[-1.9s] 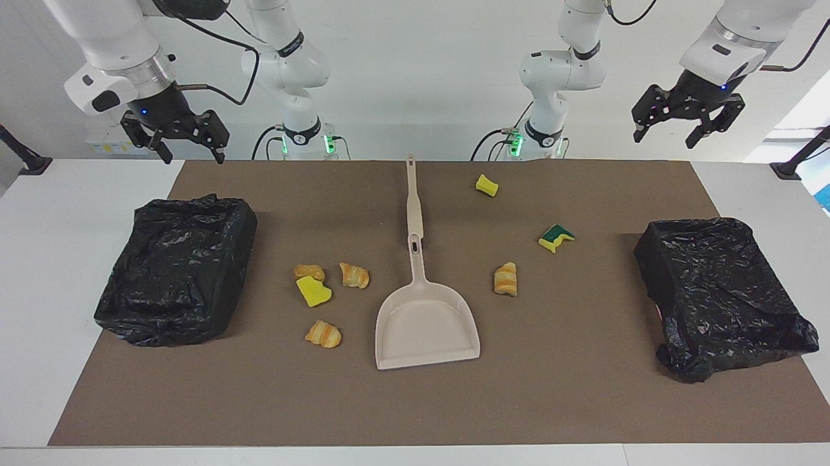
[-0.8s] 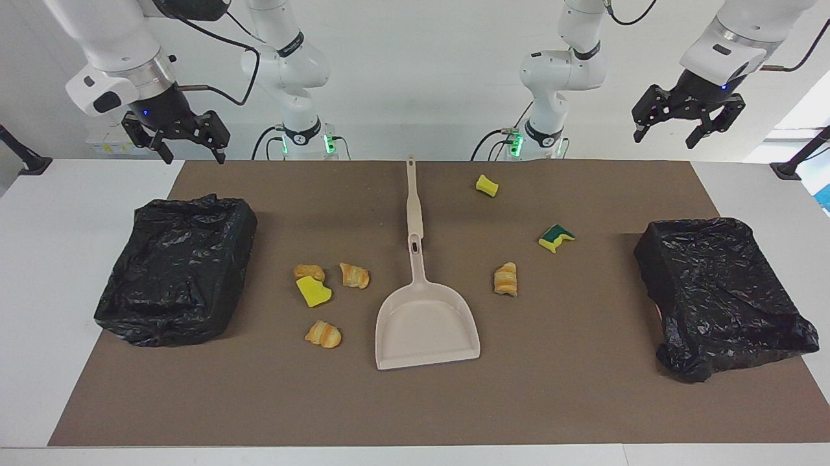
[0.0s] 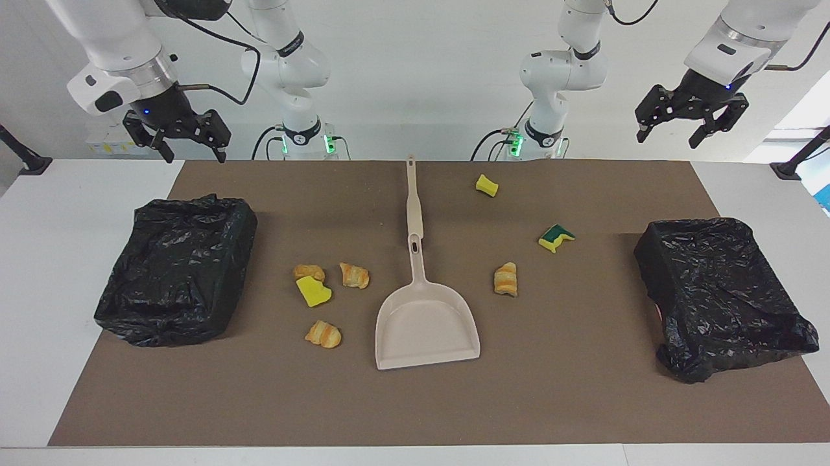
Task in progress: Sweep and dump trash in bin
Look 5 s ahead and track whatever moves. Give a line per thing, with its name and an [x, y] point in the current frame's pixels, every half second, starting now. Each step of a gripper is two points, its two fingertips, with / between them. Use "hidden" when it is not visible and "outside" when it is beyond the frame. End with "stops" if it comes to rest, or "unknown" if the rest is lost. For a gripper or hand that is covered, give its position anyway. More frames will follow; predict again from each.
robot's left gripper: [642, 139]/[691, 143] [641, 139]/[689, 144] [640, 139]/[689, 144] [641, 142]/[690, 147] [642, 142]/[691, 147] [643, 143]/[692, 147] [624, 142]/[672, 148] [558, 140]/[603, 148] [515, 145]/[555, 152] [479, 148]/[517, 156] [454, 150]/[489, 158]
robot's right gripper: [173, 160]/[221, 160] [187, 161]/[235, 160] [212, 177]/[259, 175] [222, 180]/[268, 179] [227, 181]/[273, 180] [230, 183]/[277, 182] [241, 185]/[287, 183] [244, 188]/[290, 186] [262, 192]/[308, 189] [296, 219]/[340, 213] [346, 256]/[387, 249]

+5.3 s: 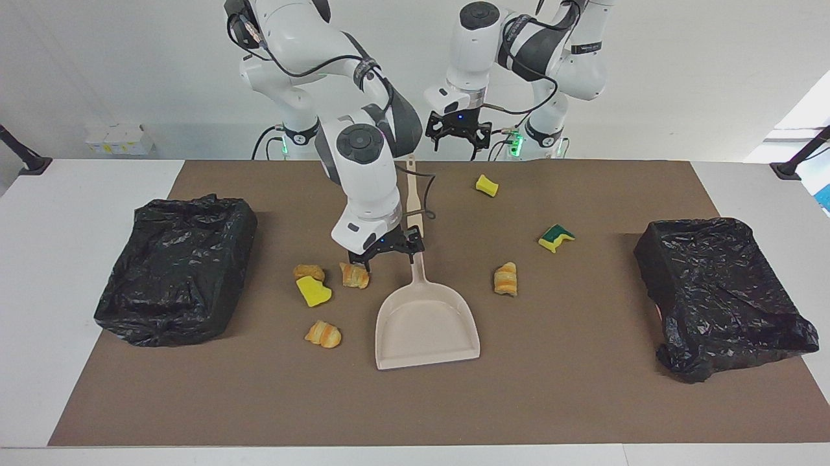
beige dustpan: [425, 317] [425, 317] [425, 317] [425, 317] [425, 317] [425, 317] [425, 317] [426, 317] [430, 312] [427, 297] [410, 271]
beige hand brush: [414, 199] [414, 199] [414, 199] [414, 199] [414, 199] [416, 201] [434, 204] [467, 203] [492, 193] [493, 180] [479, 168]
robot's left gripper: [438, 150]/[473, 157] [406, 172]/[438, 177] [400, 174]/[431, 178] [398, 181]/[428, 183] [406, 183]/[422, 184] [413, 183]/[422, 183] [433, 175]/[441, 175] [469, 174]/[478, 174] [489, 160]/[498, 159] [491, 152]/[499, 151] [484, 138]/[491, 139]
robot's right gripper: [369, 268]/[409, 261] [382, 274]/[420, 267] [381, 274]/[419, 267] [380, 273]/[417, 266] [380, 272]/[417, 265] [380, 272]/[417, 265] [394, 272]/[430, 263] [397, 270]/[427, 262] [408, 264]/[420, 261] [387, 247]/[398, 240] [356, 242]/[362, 231]

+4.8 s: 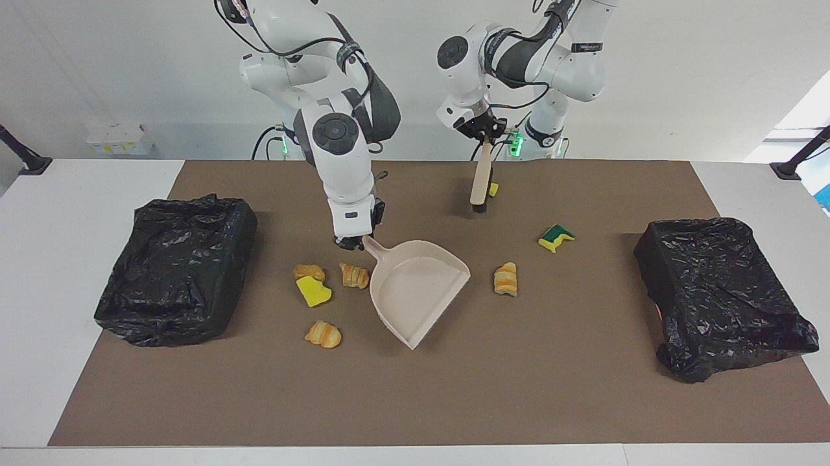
beige dustpan: [415, 285] [401, 249] [409, 244] [413, 244] stops
beige hand brush: [482, 172] [474, 161] [488, 178] [512, 209] [541, 222] [573, 220] [600, 218] [611, 219] [610, 221] [523, 223] [474, 210]
yellow sponge piece: [486, 185] [479, 183] [491, 191] [515, 225] [525, 245] [524, 250] [524, 251] [524, 251] [524, 251] [504, 247] [444, 226]
green and yellow sponge piece: [556, 238] [556, 238] [556, 238] [556, 238] [556, 238] [556, 238] [556, 238] [556, 238] [556, 238] [499, 224] [454, 213]
robot's left gripper: [483, 143]/[491, 143] [487, 132]/[493, 136] [502, 147]/[509, 151] [523, 183]/[531, 187] [542, 189]/[551, 193] [571, 188]/[581, 188] [595, 188]/[603, 185] [590, 195]/[598, 192] [557, 196]/[566, 194] [512, 192]/[520, 192] [469, 182]/[478, 183]
robot's right gripper: [359, 247]/[368, 238] [345, 234]/[347, 223] [362, 242]/[363, 232] stops

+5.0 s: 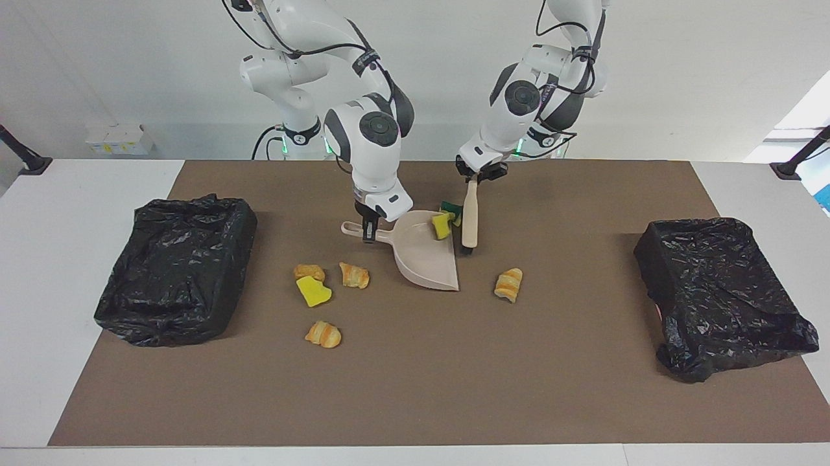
beige hand brush: [471, 210] [455, 208] [464, 201] [488, 183] [473, 187] [453, 198] [451, 205] [469, 225] [514, 256] [546, 280] [559, 286]
yellow sponge piece: [441, 225] [433, 234] [427, 234] [411, 231] [408, 224] [410, 225] [406, 227] [403, 229] [405, 228] stops
green and yellow sponge piece: [451, 212] [453, 214] [455, 214] [455, 214] [452, 214] [440, 217] [429, 222] [424, 227] stops
robot's left gripper: [467, 181]/[476, 183] [447, 178]/[456, 180] [463, 164]/[472, 163] [467, 156]/[474, 152] [445, 169]/[452, 166] [424, 177]/[432, 175] [428, 184]/[436, 183] [470, 202]/[478, 201] [510, 232]/[519, 232] [549, 248]/[559, 249] [562, 251]/[572, 255]

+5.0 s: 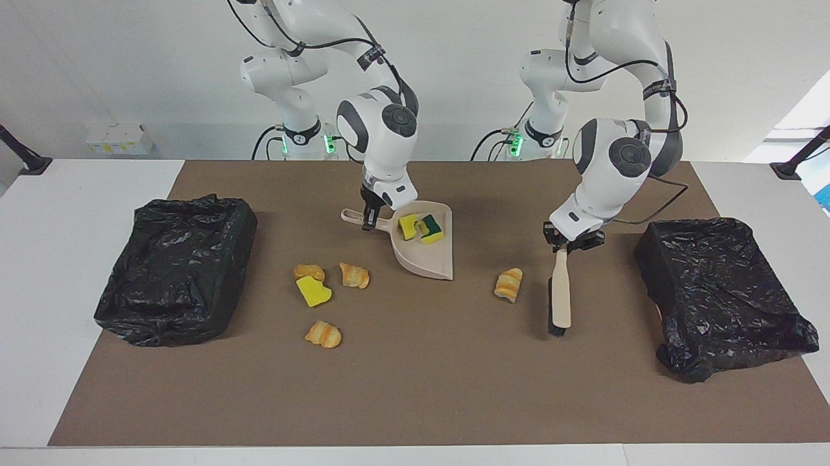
beige dustpan: [415, 236] [420, 237] [420, 237] [420, 237] [420, 237] [407, 235] [357, 225] [304, 223] [252, 220] [185, 227] [122, 236]
beige hand brush: [560, 286] [533, 271] [492, 244] [476, 229] [482, 221] [488, 206] [469, 183] [455, 178] stops
yellow sponge piece: [410, 227] [415, 227] [416, 227] [416, 227] [416, 227] [402, 224] [351, 213] [299, 210] [250, 206] [188, 213] [128, 221]
green and yellow sponge piece: [429, 229] [436, 229] [433, 225] [432, 223] [431, 223] [418, 220] [371, 208] [321, 205] [271, 201] [213, 211] [158, 223]
small croissant: [508, 285] [507, 284] [462, 251] [442, 241] [441, 243] [429, 240] [383, 229] [332, 226] [279, 225] [227, 237] [180, 250]
robot's left gripper: [562, 251]/[571, 254] [544, 238]/[553, 243] [503, 214]/[511, 219] [477, 201]/[485, 205] [484, 187]/[493, 189] [482, 169]/[492, 169] [458, 155]/[466, 155] [445, 154]/[453, 154] [445, 153]/[453, 153] [444, 152]/[453, 152] [438, 153]/[463, 152]
robot's right gripper: [369, 230]/[370, 221] [372, 230]/[374, 221] [373, 231]/[375, 222] [373, 231]/[375, 222] [373, 231]/[375, 222] [351, 229]/[353, 220] [299, 225]/[300, 214] [228, 222]/[230, 211] [148, 212]/[153, 200] [68, 214]/[74, 202] [42, 212]/[48, 200]

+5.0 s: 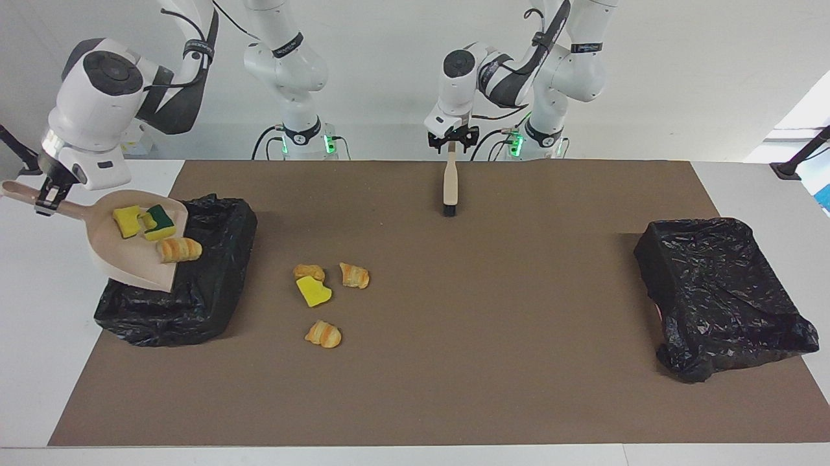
beige dustpan: [123, 236] [112, 235] [101, 234] [100, 232] [94, 222] [104, 226] [95, 224] [95, 224] [168, 224] [224, 238] [293, 261]
yellow sponge piece: [128, 221] [127, 223] [125, 224] [141, 229] [151, 226] [161, 233] [155, 236] [154, 262] stops
green and yellow sponge piece: [158, 223] [155, 226] [152, 229] [168, 246] [175, 250] [175, 250] [175, 250] [176, 250] hidden [176, 250] [176, 250]
small croissant: [179, 250] [195, 251] [210, 252] [211, 252] [211, 252] [211, 252] [211, 252] [211, 252] hidden hidden [211, 252]
robot's left gripper: [439, 152]/[461, 152] [455, 166]/[487, 167] [503, 177]/[541, 179] [555, 166]/[598, 170] [598, 152]/[645, 155] [608, 149]/[656, 153] [613, 145]/[660, 149] [620, 146]/[668, 149] stops
robot's right gripper: [43, 212]/[50, 200] [20, 201]/[27, 189] [21, 191]/[30, 179] [27, 202]/[35, 190] [23, 185]/[31, 173] [19, 192]/[25, 180] [39, 203]/[44, 192] [13, 187]/[19, 175] [92, 196]/[101, 186] [168, 192]/[181, 185] [255, 202]/[270, 198]

